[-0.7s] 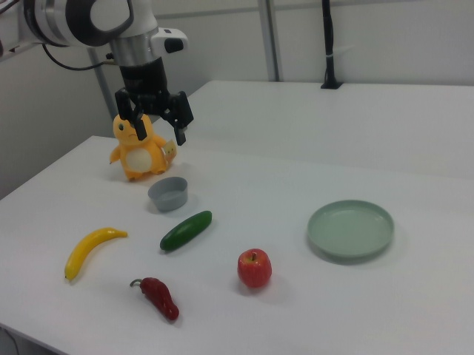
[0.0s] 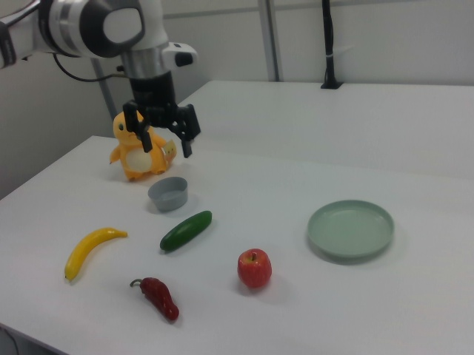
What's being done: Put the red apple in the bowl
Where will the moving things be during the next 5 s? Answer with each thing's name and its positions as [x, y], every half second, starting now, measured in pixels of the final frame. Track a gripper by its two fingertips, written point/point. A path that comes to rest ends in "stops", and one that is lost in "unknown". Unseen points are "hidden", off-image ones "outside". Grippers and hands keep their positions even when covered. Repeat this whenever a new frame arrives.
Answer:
red apple: [254, 268] [254, 268] [254, 268] [254, 268] [246, 252] [226, 216] [207, 179] [184, 159] [157, 164] [162, 174] [167, 185]
gripper: [189, 156]/[153, 152] [237, 180]/[196, 181] [258, 235]/[219, 237] [270, 261]/[232, 266] [274, 273]/[240, 278] [273, 266]/[245, 271] [241, 201]/[213, 204] [186, 159]/[161, 159] [168, 171]/[147, 170] [175, 185]/[155, 183] [181, 188]/[156, 186]

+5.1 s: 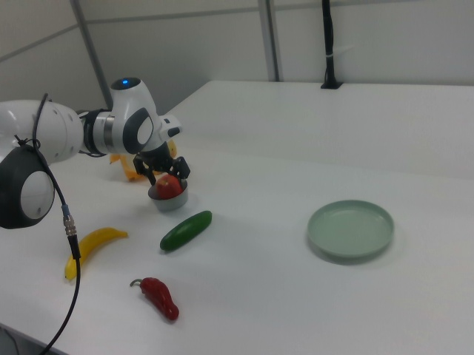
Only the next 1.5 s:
gripper: [183, 186]/[156, 183] [177, 155]/[148, 153] [156, 132]/[124, 129] [157, 151]/[126, 143]

